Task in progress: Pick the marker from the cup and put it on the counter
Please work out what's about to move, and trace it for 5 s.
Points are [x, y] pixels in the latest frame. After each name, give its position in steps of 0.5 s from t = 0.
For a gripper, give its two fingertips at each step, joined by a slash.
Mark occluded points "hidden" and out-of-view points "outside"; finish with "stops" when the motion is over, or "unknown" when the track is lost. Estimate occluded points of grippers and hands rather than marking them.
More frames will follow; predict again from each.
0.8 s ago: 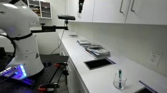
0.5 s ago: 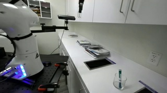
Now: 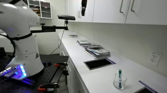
gripper: [84, 15]/[84, 16] [103, 40]/[104, 36] [110, 50]/[114, 45] [111, 50]/[119, 46] [110, 54]/[120, 51] [114, 66]/[123, 65] [118, 73]/[125, 73] [119, 74]/[124, 75] [118, 76]/[122, 77] [119, 78]/[123, 79] [120, 78]/[123, 79]

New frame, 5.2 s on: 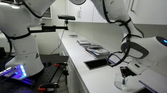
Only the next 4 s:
green marker: [123, 76] [121, 68] [114, 64] [107, 60] [108, 65] [110, 66] [108, 69] stops
gripper: [123, 76]/[125, 76] [122, 67]/[124, 67] [113, 64]/[115, 64] [105, 61]/[107, 60] [107, 65]/[108, 64] [110, 67]/[110, 66] [111, 68]/[110, 65] [109, 66]/[108, 61] [107, 65]/[107, 59]

